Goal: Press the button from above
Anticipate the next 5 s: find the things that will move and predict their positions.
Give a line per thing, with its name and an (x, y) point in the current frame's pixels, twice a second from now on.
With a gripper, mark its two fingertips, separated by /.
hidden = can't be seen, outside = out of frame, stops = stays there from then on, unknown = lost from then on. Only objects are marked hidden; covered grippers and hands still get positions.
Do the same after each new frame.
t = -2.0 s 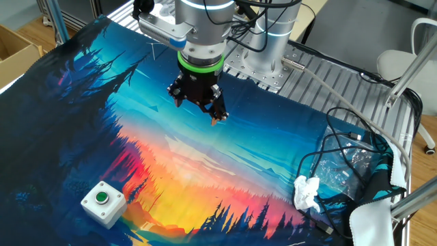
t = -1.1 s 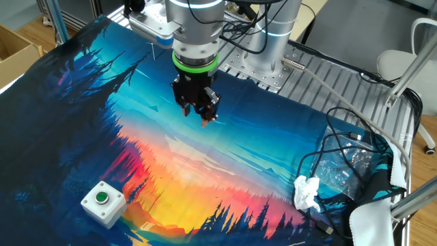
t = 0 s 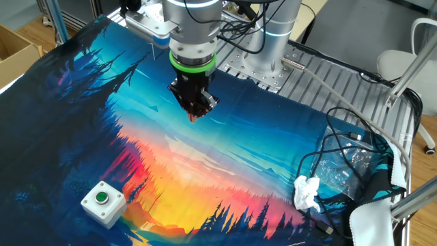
gripper: (194, 118)/(194, 118) (188, 121)/(188, 121) (180, 125)/(180, 125) (173, 128)/(173, 128) (167, 130)/(167, 130) (161, 133)/(161, 133) (162, 133)/(162, 133) (161, 136)/(161, 136) stops

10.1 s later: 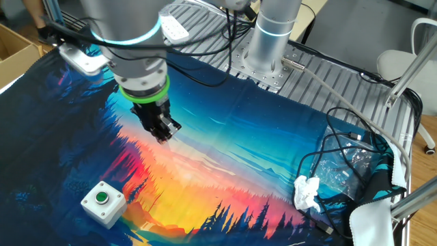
gripper: (162, 140)/(162, 140) (163, 140)/(163, 140) (163, 140)/(163, 140) (162, 140)/(162, 140) (162, 141)/(162, 141) (161, 141)/(161, 141) (162, 140)/(162, 140) (161, 141)/(161, 141) (159, 142)/(159, 142) (152, 146)/(152, 146) (143, 152)/(143, 152)

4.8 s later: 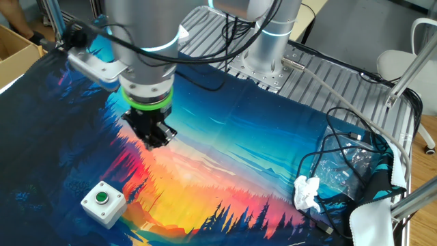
gripper: (149, 148)/(149, 148) (139, 155)/(139, 155) (128, 169)/(128, 169) (116, 172)/(116, 172) (107, 174)/(107, 174) (101, 181)/(101, 181) (98, 188)/(98, 188) (99, 190)/(99, 190) (96, 193)/(96, 193) (100, 193)/(100, 193) (100, 195)/(100, 195)

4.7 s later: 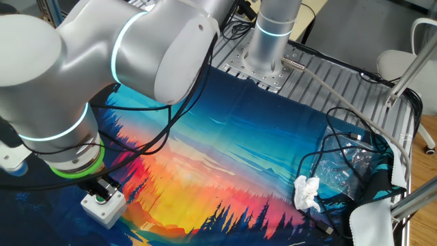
gripper: (101, 192)/(101, 192) (100, 195)/(100, 195) (102, 195)/(102, 195) (101, 196)/(101, 196) (101, 196)/(101, 196) (102, 196)/(102, 196) (102, 196)/(102, 196) (99, 195)/(99, 195) (102, 186)/(102, 186) (98, 184)/(98, 184) (99, 180)/(99, 180)

